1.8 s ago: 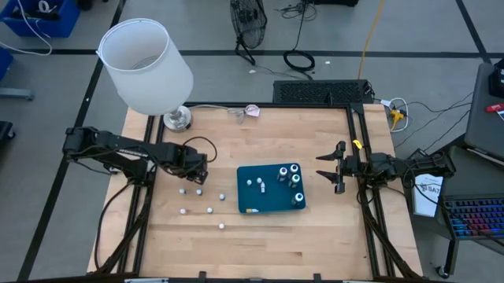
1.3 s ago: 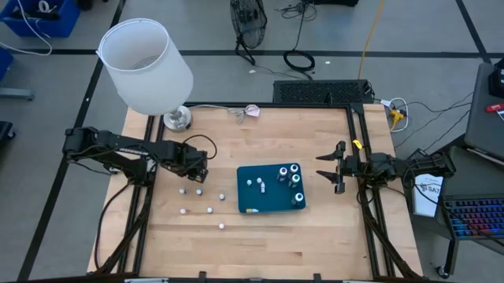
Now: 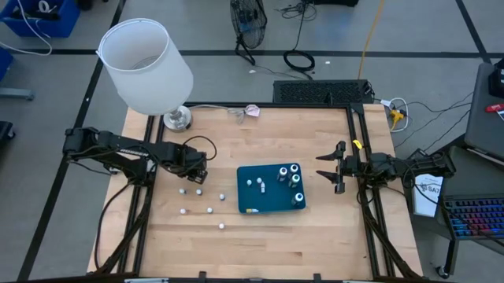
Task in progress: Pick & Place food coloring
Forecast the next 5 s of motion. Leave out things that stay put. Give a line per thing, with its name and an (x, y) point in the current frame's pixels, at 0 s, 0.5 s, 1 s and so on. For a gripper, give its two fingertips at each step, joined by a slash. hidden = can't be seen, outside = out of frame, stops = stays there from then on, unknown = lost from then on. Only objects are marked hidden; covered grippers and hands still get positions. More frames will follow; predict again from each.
robot's left gripper: (186, 172)/(193, 175) (188, 173)/(191, 174) (215, 169)/(217, 171) (258, 176)/(259, 180) (271, 180)/(272, 183) (269, 181)/(270, 184) (269, 180)/(271, 184) (269, 178)/(272, 186) (273, 172)/(276, 183) (249, 175)/(252, 186) (234, 176)/(239, 187)

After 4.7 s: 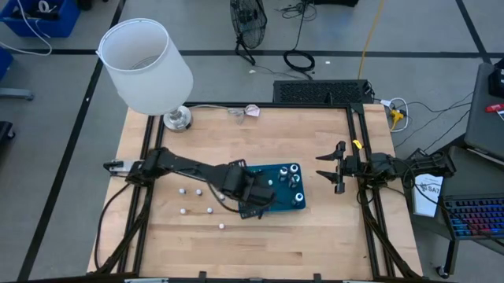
robot's left gripper: (245, 180)/(248, 192) (225, 183)/(229, 193) (219, 182)/(225, 192) (221, 189)/(227, 198) (220, 189)/(226, 200) (219, 190)/(225, 200) (219, 191)/(224, 202) (220, 191)/(225, 201) (218, 189)/(223, 200) (219, 191)/(223, 198) (220, 193)/(222, 196)

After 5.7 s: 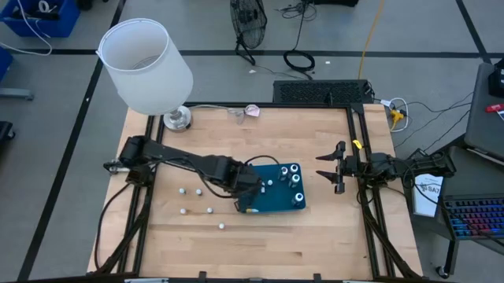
robot's left gripper: (239, 183)/(241, 186) (246, 188)/(247, 192) (247, 191)/(248, 194) (246, 192)/(247, 196) (247, 190)/(250, 198) (239, 178)/(243, 187) (208, 184)/(214, 191) (196, 184)/(203, 190) (195, 188)/(202, 194) stops

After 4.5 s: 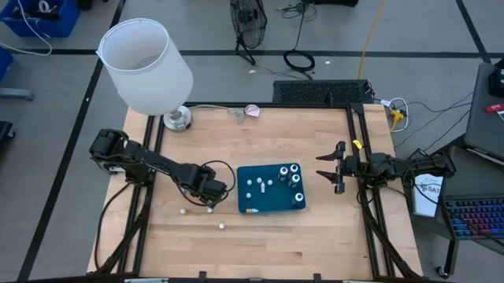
robot's left gripper: (197, 189)/(203, 194) (196, 190)/(202, 195) (197, 190)/(202, 194) (200, 189)/(203, 191) (246, 180)/(247, 183) (270, 196)/(271, 199) (267, 199)/(268, 202) (266, 199)/(267, 203) (268, 192)/(271, 204) (241, 178)/(246, 191) (211, 171)/(219, 182)

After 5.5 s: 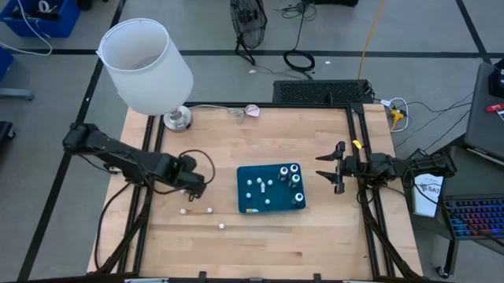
robot's left gripper: (186, 178)/(195, 184) (179, 186)/(189, 190) (177, 187)/(187, 191) (179, 188)/(186, 191) (180, 190)/(184, 191) (177, 191)/(185, 194) (178, 191)/(184, 193) (185, 185)/(187, 186) (236, 174)/(238, 177) (242, 174)/(243, 177) (242, 180)/(243, 183)

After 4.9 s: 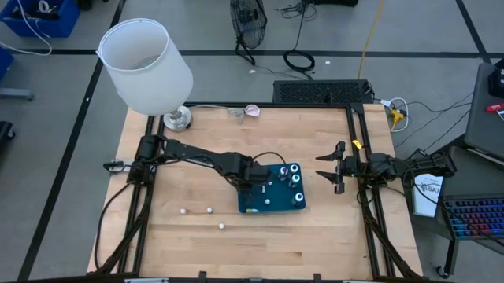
robot's left gripper: (241, 180)/(242, 183) (244, 183)/(246, 186) (244, 182)/(247, 188) (241, 178)/(245, 185) (226, 205)/(230, 214) (208, 202)/(214, 209) (208, 203)/(213, 209) (206, 207)/(212, 213) (207, 207)/(212, 212) (211, 206)/(213, 209) (248, 186)/(250, 189)

